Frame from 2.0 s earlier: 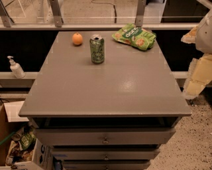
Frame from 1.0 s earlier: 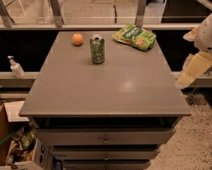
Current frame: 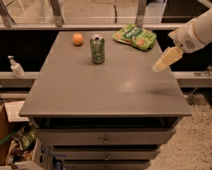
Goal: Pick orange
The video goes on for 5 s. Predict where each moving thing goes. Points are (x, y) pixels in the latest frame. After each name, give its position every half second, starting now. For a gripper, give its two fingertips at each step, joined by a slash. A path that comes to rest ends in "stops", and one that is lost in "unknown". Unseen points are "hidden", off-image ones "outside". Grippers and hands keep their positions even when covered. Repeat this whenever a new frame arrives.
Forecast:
green soda can: (97, 49) (97, 49) (97, 49) (97, 49) (97, 49) (97, 49) (93, 48) (88, 47) (85, 47) stops
robot gripper with yellow fingers: (155, 69)/(169, 35) (153, 70)/(168, 35) (146, 67)/(162, 35) (135, 61)/(153, 33) (123, 55)/(144, 29) (112, 49)/(134, 24) (102, 49)/(124, 25) (96, 49)/(118, 26) (90, 46)/(111, 24) (83, 41)/(103, 20) (76, 42)/(96, 21)

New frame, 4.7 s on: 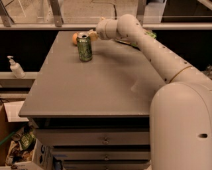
orange: (78, 39) (78, 39) (78, 39) (78, 39) (78, 39) (78, 39) (78, 39) (78, 39) (74, 38) (71, 35) (70, 31)
green soda can: (85, 47) (83, 48) (82, 49) (81, 50) stops
robot gripper with yellow fingers: (81, 40)/(101, 19) (73, 42)/(94, 21) (69, 45)/(90, 25) (66, 48)/(88, 28) (66, 49)/(87, 31) (67, 51)/(88, 33) (69, 52)/(89, 35) (73, 48)/(84, 38) (75, 45)/(80, 40) (76, 44)/(78, 41) (76, 44)/(78, 41)

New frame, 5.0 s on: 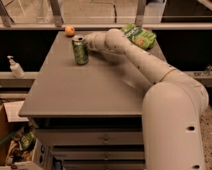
orange: (70, 31) (70, 31) (70, 31) (70, 32) (70, 32) (72, 32) (75, 32) (73, 31) stops
robot gripper with yellow fingers: (76, 44)/(78, 41) (73, 45)/(83, 37) (70, 46)/(88, 33) (68, 46)/(90, 30) (67, 45)/(89, 29) (65, 43)/(88, 26) (64, 41)/(86, 24) (63, 40)/(85, 23) (64, 41)/(85, 24) (65, 42)/(86, 23) (67, 38)/(88, 17)

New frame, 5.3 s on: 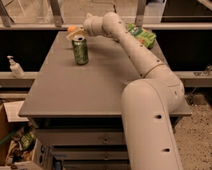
robot gripper with yellow fingers: (68, 38)/(88, 15) (67, 39)/(87, 15) (66, 41)/(84, 16) (64, 40)/(83, 17) (63, 40)/(82, 18) (63, 41)/(82, 19) (62, 41)/(82, 20) (62, 40)/(81, 19) (61, 38)/(80, 17) (60, 35)/(80, 15) (60, 34)/(80, 14)

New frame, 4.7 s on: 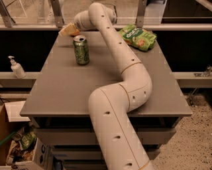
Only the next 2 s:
robot gripper with yellow fingers: (60, 34)/(80, 14) (60, 34)/(80, 14) (60, 32)/(80, 11) (60, 26)/(80, 6) (58, 16)/(79, 0)

